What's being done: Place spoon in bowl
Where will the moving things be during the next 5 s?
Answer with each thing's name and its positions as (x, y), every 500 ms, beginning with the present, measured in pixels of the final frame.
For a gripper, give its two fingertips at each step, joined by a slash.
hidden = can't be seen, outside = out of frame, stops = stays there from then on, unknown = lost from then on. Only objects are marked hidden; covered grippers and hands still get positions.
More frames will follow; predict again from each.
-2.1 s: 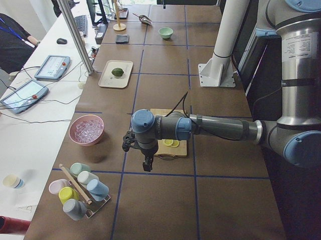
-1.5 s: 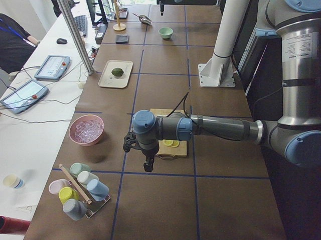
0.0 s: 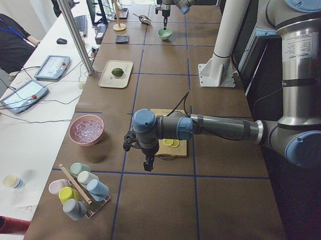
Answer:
green bowl: (165, 34) (159, 37) (154, 42) (157, 60) (158, 65) (159, 69) stops
robot's left gripper: (151, 168)/(155, 151) (151, 169)/(156, 152) (151, 169)/(156, 152) (152, 169)/(156, 152) (151, 168)/(155, 151) (150, 168)/(155, 151) (150, 168)/(155, 151) (149, 167)/(154, 150) (139, 159)/(145, 143) (131, 152)/(139, 136) (138, 133)/(144, 120)
robot's right gripper: (166, 29)/(166, 29) (163, 28)/(163, 28) (157, 39)/(157, 39) (161, 56)/(161, 56) (162, 64)/(163, 64) (164, 66)/(164, 66) (160, 63)/(163, 59) (150, 48)/(153, 43) (144, 24)/(145, 19) (155, 5)/(153, 1) outside

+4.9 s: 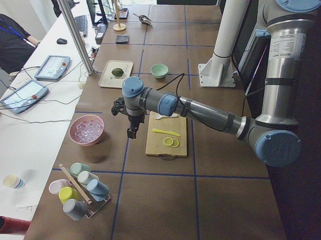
robot's left gripper: (134, 138)/(142, 124) (147, 126)/(150, 113) (157, 125)/(158, 113) (165, 124)/(165, 113) (167, 123)/(167, 112) (166, 120)/(167, 113) (166, 119)/(166, 114) stops

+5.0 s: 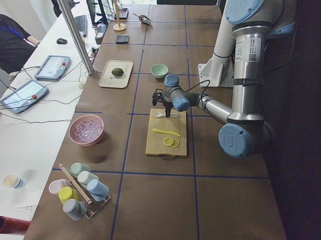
white spoon: (166, 115) (163, 99) (161, 83) (161, 76) (162, 70) (162, 71) stops
robot's left gripper: (167, 117)/(168, 115) (165, 107)/(165, 106) (163, 87)/(164, 85) (162, 74)/(163, 72) (162, 71)/(163, 69) (161, 72)/(166, 66) (158, 77)/(163, 69) (150, 89)/(155, 81) (141, 113)/(148, 102) (136, 141)/(144, 129) (144, 162)/(149, 146)

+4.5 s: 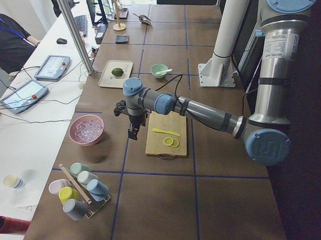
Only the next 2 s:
robot's left gripper: (136, 140)/(144, 127) (143, 160)/(148, 145) (152, 174)/(155, 157) (152, 179)/(154, 161) (151, 179)/(153, 161)

